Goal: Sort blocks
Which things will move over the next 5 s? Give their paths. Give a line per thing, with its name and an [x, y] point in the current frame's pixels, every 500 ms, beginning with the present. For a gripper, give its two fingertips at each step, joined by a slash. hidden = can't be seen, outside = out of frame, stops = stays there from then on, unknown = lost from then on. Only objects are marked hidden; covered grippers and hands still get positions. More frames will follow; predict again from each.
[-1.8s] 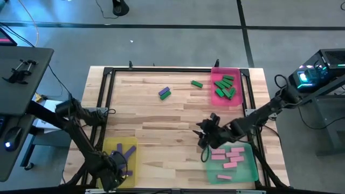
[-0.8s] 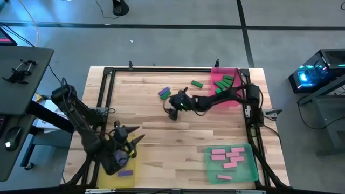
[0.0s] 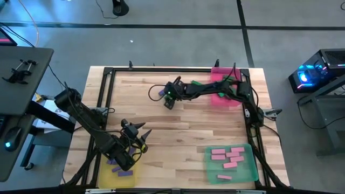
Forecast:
green block: [167, 96] hidden hidden [186, 109] [204, 102] [220, 92] [219, 90] stops
robot's right gripper: [168, 100]/[173, 94] [182, 110]/[183, 101] [183, 113]/[183, 105] [188, 116]/[188, 114] [211, 101]/[213, 99] [224, 94]/[226, 94] [224, 99]/[226, 98] [221, 86]/[226, 83] [199, 79]/[203, 75] [195, 83]/[199, 79] [193, 85]/[196, 80]

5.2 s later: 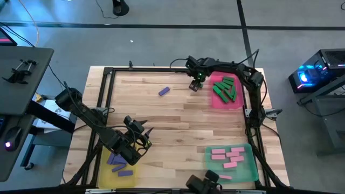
robot's right gripper: [196, 85]/[199, 81] [196, 89]/[198, 85] [197, 93]/[199, 89] [193, 93]/[195, 89] [194, 95]/[196, 88] [192, 95]/[193, 93] [201, 83]/[202, 81] [219, 83]/[220, 81] [221, 96]/[222, 95] [218, 97]/[221, 95] [218, 89]/[223, 85]

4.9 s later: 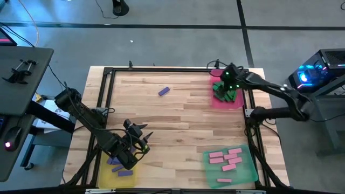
purple block: [164, 91] [164, 91] [164, 91] hidden hidden hidden hidden [171, 116] [156, 126] [136, 139] [125, 146]
robot's left gripper: [148, 125]/[153, 131] [150, 117]/[156, 122] [154, 99]/[161, 103] [163, 86]/[169, 90] [163, 86]/[169, 91] [163, 89]/[170, 94] [167, 96]/[169, 97] [172, 105]/[173, 107] [155, 139]/[155, 142] [122, 148]/[124, 150] [124, 144]/[126, 145]
robot's right gripper: [219, 90]/[224, 87] [209, 104]/[212, 100] [200, 130]/[202, 123] [192, 141]/[194, 133] [193, 143]/[194, 135] [192, 143]/[194, 135] stops

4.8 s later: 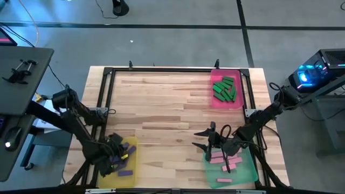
robot's left gripper: [124, 146]/[125, 148] [123, 142]/[127, 145] [135, 133]/[138, 138] [147, 107]/[148, 110] [138, 96]/[139, 99] [137, 104]/[137, 105] [138, 108]/[138, 110] [138, 108]/[138, 110] [137, 107]/[137, 109] stops
robot's right gripper: [192, 142]/[193, 134] [193, 140]/[195, 132] [212, 143]/[210, 135] [211, 126]/[210, 119] [217, 117]/[215, 110] [219, 119]/[216, 112] [214, 113]/[214, 107] [214, 109]/[215, 104] [216, 110]/[216, 105] stops

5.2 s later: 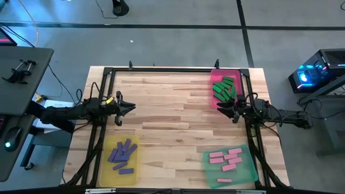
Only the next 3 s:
robot's right gripper: [217, 108]/[216, 104] [216, 116]/[215, 109] stops

